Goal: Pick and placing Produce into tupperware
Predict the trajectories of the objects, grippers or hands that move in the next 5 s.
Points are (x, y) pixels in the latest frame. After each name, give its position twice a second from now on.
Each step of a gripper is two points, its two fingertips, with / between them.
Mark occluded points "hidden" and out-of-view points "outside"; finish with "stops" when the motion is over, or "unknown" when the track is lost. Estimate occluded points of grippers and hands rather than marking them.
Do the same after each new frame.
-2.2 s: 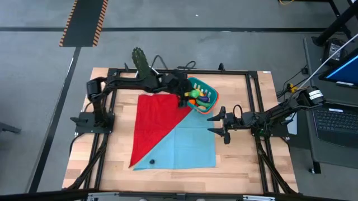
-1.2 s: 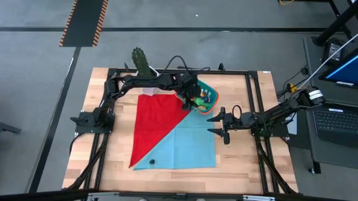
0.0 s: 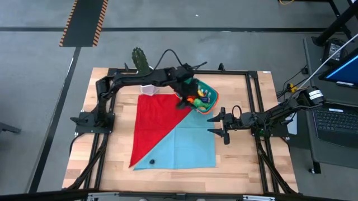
robot's left gripper: (201, 100)/(196, 107) (187, 108)/(182, 115) (167, 112)/(165, 121) (151, 123)/(149, 133) (145, 137)/(142, 147) (146, 152)/(144, 162) (146, 162)/(145, 173) (142, 168)/(140, 179) (148, 162)/(147, 173) (152, 157)/(152, 166) (152, 157)/(152, 167)
robot's right gripper: (208, 130)/(207, 121) (208, 130)/(207, 121) (205, 129)/(204, 119) (197, 129)/(196, 120) (191, 133)/(191, 124) (193, 140)/(193, 130) (197, 149)/(196, 138) (195, 151)/(194, 142) stops

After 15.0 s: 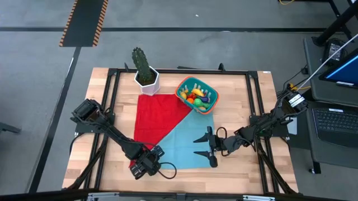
robot's left gripper: (156, 162)/(150, 167) (156, 162)/(150, 167) (156, 162)/(150, 167) (156, 162)/(150, 167) (155, 163)/(151, 166) (155, 163)/(151, 166) (155, 162)/(151, 165) (154, 161)/(151, 164) (155, 160)/(152, 162) (157, 158)/(155, 161) (160, 148)/(159, 151)

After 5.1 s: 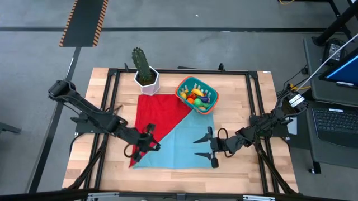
small dark toy berry: (158, 147) (158, 140) (164, 124) (171, 111) (181, 103) (186, 98) (187, 97) (187, 96) (187, 95) hidden hidden
robot's left gripper: (160, 146)/(159, 150) (161, 140)/(159, 144) (166, 121)/(166, 125) (172, 109)/(172, 112) (183, 102)/(183, 105) (188, 96)/(188, 99) (188, 96)/(188, 99) (187, 96)/(187, 99) (189, 93)/(189, 96) (192, 91)/(192, 94) (193, 92)/(192, 95)
robot's right gripper: (194, 153)/(193, 143) (196, 152)/(194, 142) (196, 131)/(200, 122) (199, 123)/(205, 115) (198, 106)/(205, 100) (201, 101)/(207, 95) stops

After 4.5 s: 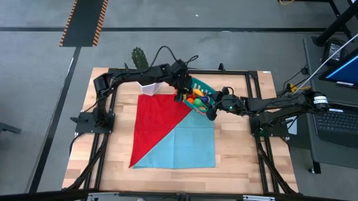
robot's left gripper: (192, 91)/(192, 94) (193, 92)/(192, 95) (193, 94)/(192, 96) (194, 91)/(192, 98) (193, 87)/(191, 94) (174, 94)/(172, 101) (149, 105)/(148, 113) (141, 108)/(140, 116) (143, 111)/(141, 118) stops
robot's right gripper: (203, 103)/(208, 96) (203, 103)/(208, 96) (203, 103)/(208, 96) (203, 103)/(208, 96) (203, 102)/(207, 95) (210, 109)/(212, 100) (214, 124)/(214, 114) (224, 127)/(223, 117) (228, 125)/(227, 115) (228, 121)/(228, 111) (227, 119)/(228, 110)

